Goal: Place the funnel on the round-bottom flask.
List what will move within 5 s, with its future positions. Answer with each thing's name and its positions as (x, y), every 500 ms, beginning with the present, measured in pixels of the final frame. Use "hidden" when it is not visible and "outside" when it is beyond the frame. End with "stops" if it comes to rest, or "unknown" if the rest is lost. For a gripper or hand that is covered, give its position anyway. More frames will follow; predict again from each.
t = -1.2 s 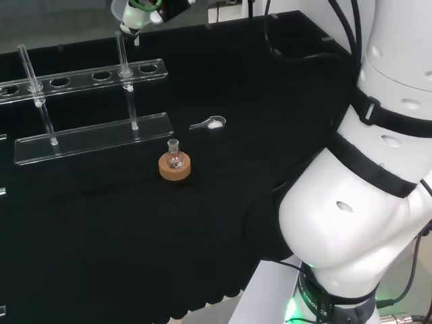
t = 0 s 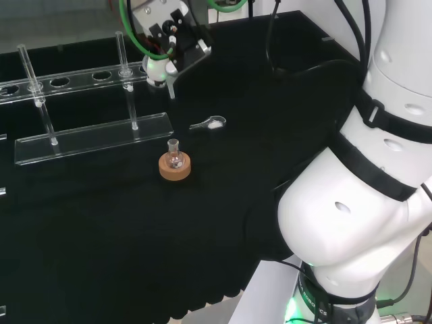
translucent plastic funnel: (163, 71) (164, 86) (165, 102) (166, 113) (167, 119) (168, 126) (170, 127) (172, 129) (174, 130) stops
robot's hand: (164, 68) (162, 80) (164, 95) (165, 111) (166, 116) (167, 123) (168, 126) (171, 130) (163, 122) (150, 114) (154, 96)

